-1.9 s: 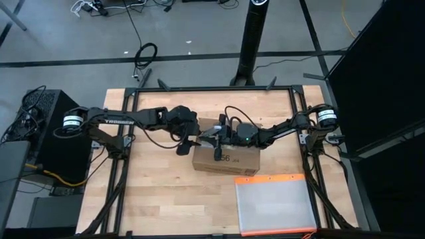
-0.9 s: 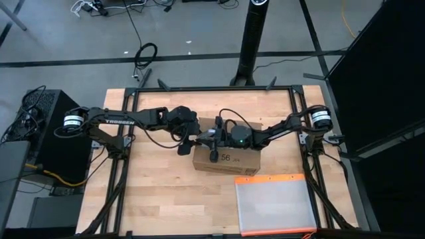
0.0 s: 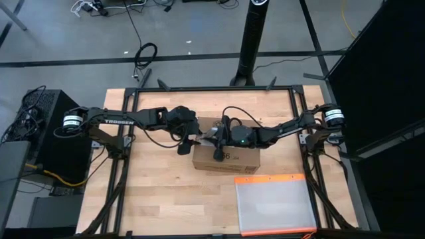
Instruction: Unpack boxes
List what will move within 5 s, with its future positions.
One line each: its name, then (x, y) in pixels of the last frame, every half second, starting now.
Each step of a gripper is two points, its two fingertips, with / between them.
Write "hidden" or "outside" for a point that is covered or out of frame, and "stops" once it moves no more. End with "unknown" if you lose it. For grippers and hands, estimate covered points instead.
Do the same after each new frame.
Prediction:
taped cardboard box: (226, 146) (226, 146) (226, 146) (226, 146) (226, 146) (226, 146) (228, 146) (227, 148) (218, 149) stops
gray box cutter: (209, 135) (214, 134) (219, 134) (224, 134) (232, 135) (236, 135) (242, 135) (242, 137) (232, 139) stops
robot's left gripper: (202, 135)/(200, 144) (202, 135)/(201, 144) (202, 135)/(200, 144) (201, 135)/(200, 144) (202, 136)/(200, 145) (202, 137)/(200, 146) (202, 137)/(201, 146) (202, 141)/(200, 151) (213, 146)/(210, 155) (215, 149)/(212, 158) (214, 149)/(211, 158)
robot's right gripper: (204, 136)/(204, 134) (208, 136)/(209, 134) (214, 138)/(214, 136) (222, 138)/(223, 136) (230, 138)/(230, 136) (235, 140)/(236, 139) (240, 141)/(241, 139) (240, 142)/(241, 140) (231, 145)/(231, 143) stops

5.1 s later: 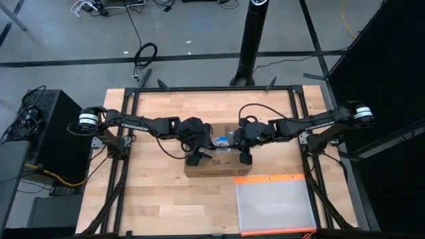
taped cardboard box: (218, 150) (218, 150) (220, 149) (219, 149) (218, 149) (217, 148) (214, 144) (212, 142) stops
gray box cutter: (231, 139) (240, 138) (245, 138) (248, 142) (251, 146) (248, 159) (246, 146) (241, 114) (230, 97) (225, 98) (227, 100)
robot's left gripper: (214, 149)/(211, 158) (214, 150)/(211, 158) (214, 149)/(212, 158) (211, 149)/(209, 158) (210, 144)/(208, 153) (208, 113)/(209, 122) (195, 121)/(196, 129) (206, 117)/(207, 126) (215, 99)/(217, 108) (213, 103)/(215, 111) (213, 103)/(215, 111)
robot's right gripper: (229, 146)/(229, 144) (239, 144)/(239, 142) (244, 144)/(244, 142) (246, 142)/(246, 140) (249, 141)/(249, 139) (248, 172)/(247, 170) (244, 149)/(245, 147) (238, 117)/(239, 116) (219, 102)/(219, 101) (219, 104)/(220, 103) (220, 107)/(221, 105)

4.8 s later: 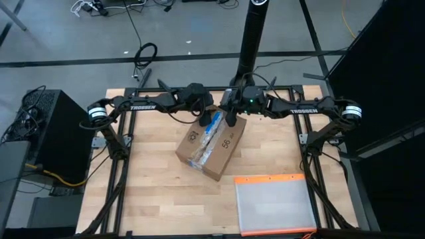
taped cardboard box: (211, 140) (212, 142) (212, 142) (211, 143) (211, 143) (215, 145) (216, 146) (215, 143) (211, 132) (222, 126) (224, 124)
gray box cutter: (226, 100) (230, 102) (235, 117) (240, 132) (242, 145) (234, 124) (239, 126) (253, 143) (246, 115) (250, 102) (262, 98)
robot's left gripper: (213, 103)/(215, 111) (212, 103)/(214, 111) (210, 102)/(213, 110) (207, 92)/(210, 101) (203, 98)/(206, 105) (182, 115)/(186, 123) (177, 116)/(182, 124) (177, 109)/(181, 117) (177, 134)/(180, 142) (190, 125)/(192, 134) (199, 99)/(200, 107)
robot's right gripper: (220, 106)/(221, 104) (224, 109)/(225, 108) (229, 109)/(230, 108) (234, 128)/(234, 126) (239, 148)/(239, 146) (226, 132)/(227, 130) (237, 134)/(237, 132) (255, 158)/(255, 156) (243, 121)/(243, 120) (243, 106)/(244, 105) (251, 102)/(252, 101)

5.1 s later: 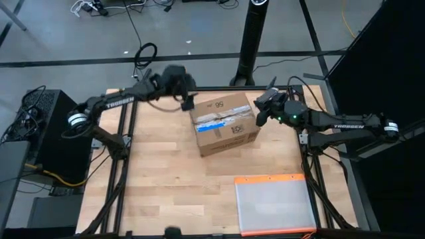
taped cardboard box: (224, 124) (225, 128) (225, 130) (225, 131) (224, 131) (222, 132) (211, 129) (209, 129) (211, 128) stops
gray box cutter: (265, 98) (260, 95) (256, 93) (252, 91) (249, 91) (248, 92) (248, 96) (249, 95) (247, 97) stops
robot's left gripper: (197, 92)/(199, 101) (190, 111)/(191, 118) (215, 107)/(215, 116) (224, 100)/(226, 109) (221, 102)/(223, 110) (218, 102)/(221, 110) (213, 100)/(217, 107) (213, 101)/(216, 110) (222, 119)/(224, 128) (224, 122)/(227, 131) (224, 122)/(227, 131)
robot's right gripper: (253, 101)/(255, 100) (253, 99)/(254, 98) (248, 93)/(249, 92) (242, 95)/(243, 94) (239, 96)/(240, 95) (238, 98)/(239, 97) (238, 102)/(239, 101) (238, 99)/(239, 98) stops

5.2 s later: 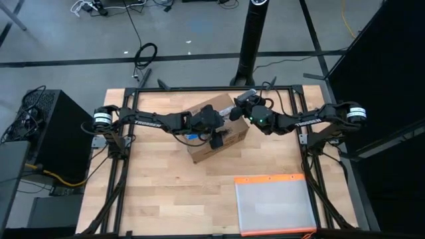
taped cardboard box: (212, 128) (212, 131) (212, 130) (212, 129) (213, 129) (214, 129) (215, 128) (217, 127) (218, 126) (219, 123) (219, 116)
gray box cutter: (244, 97) (246, 104) (247, 102) (248, 101) (249, 100) (249, 100) (253, 100) (256, 99) (256, 96) (257, 94) (259, 90)
robot's left gripper: (224, 122)/(227, 130) (224, 119)/(227, 128) (227, 117)/(230, 126) (229, 118)/(232, 127) (233, 131)/(236, 140) (234, 126)/(237, 135) (235, 126)/(237, 135) (234, 125)/(237, 133) (234, 125)/(237, 134) (233, 126)/(236, 135) (232, 123)/(235, 132)
robot's right gripper: (235, 100)/(236, 99) (236, 107)/(237, 107) (240, 110)/(241, 110) (239, 106)/(240, 106) (238, 102)/(239, 102) (238, 107)/(239, 106) (242, 112)/(243, 112) (243, 112)/(244, 112) (245, 114)/(246, 114) (247, 111)/(248, 111) (248, 103)/(249, 103)

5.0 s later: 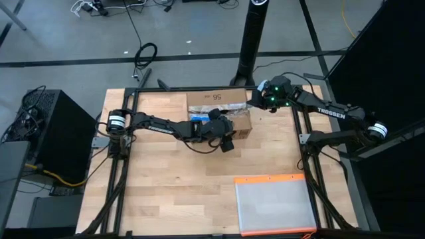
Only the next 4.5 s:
taped cardboard box: (219, 116) (219, 125) (219, 125) (219, 125) (219, 125) (219, 126) stops
gray box cutter: (259, 90) (259, 85) (259, 102) (250, 105) (246, 111) (266, 111) (278, 124) (282, 130) stops
robot's left gripper: (232, 123)/(235, 132) (228, 126)/(232, 135) (204, 117)/(210, 126) (215, 120)/(219, 128) (206, 128)/(211, 135) (203, 131)/(209, 137) (205, 123)/(212, 127) (206, 113)/(211, 121) (197, 113)/(198, 123) (199, 109)/(200, 119)
robot's right gripper: (248, 103)/(249, 103) (247, 96)/(248, 96) (252, 114)/(253, 113) (243, 110)/(244, 109) (240, 119)/(241, 117) (258, 121)/(258, 120) (276, 139)/(277, 138) (282, 143)/(285, 142) (279, 139)/(283, 137) (257, 125)/(259, 122)

